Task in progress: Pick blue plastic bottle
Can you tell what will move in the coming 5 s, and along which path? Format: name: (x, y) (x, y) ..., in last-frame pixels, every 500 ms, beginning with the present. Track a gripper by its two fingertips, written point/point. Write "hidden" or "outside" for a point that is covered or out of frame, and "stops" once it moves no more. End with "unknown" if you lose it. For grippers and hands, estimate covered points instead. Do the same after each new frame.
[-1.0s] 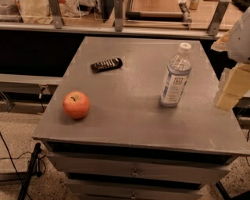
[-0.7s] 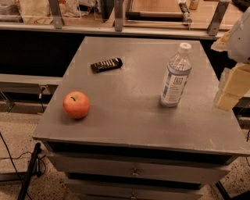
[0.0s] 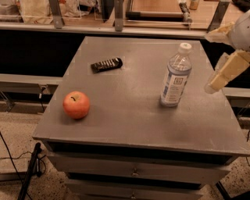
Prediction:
robot gripper: (206, 37)/(208, 90) (197, 35)/(200, 84) (189, 35)/(195, 83) (181, 35)/(191, 85) (178, 37)/(188, 86) (177, 39)/(186, 87) (176, 41)/(184, 87) (177, 42)/(185, 88) (175, 45)/(180, 84) (171, 52)/(173, 75) (169, 55)/(171, 73)

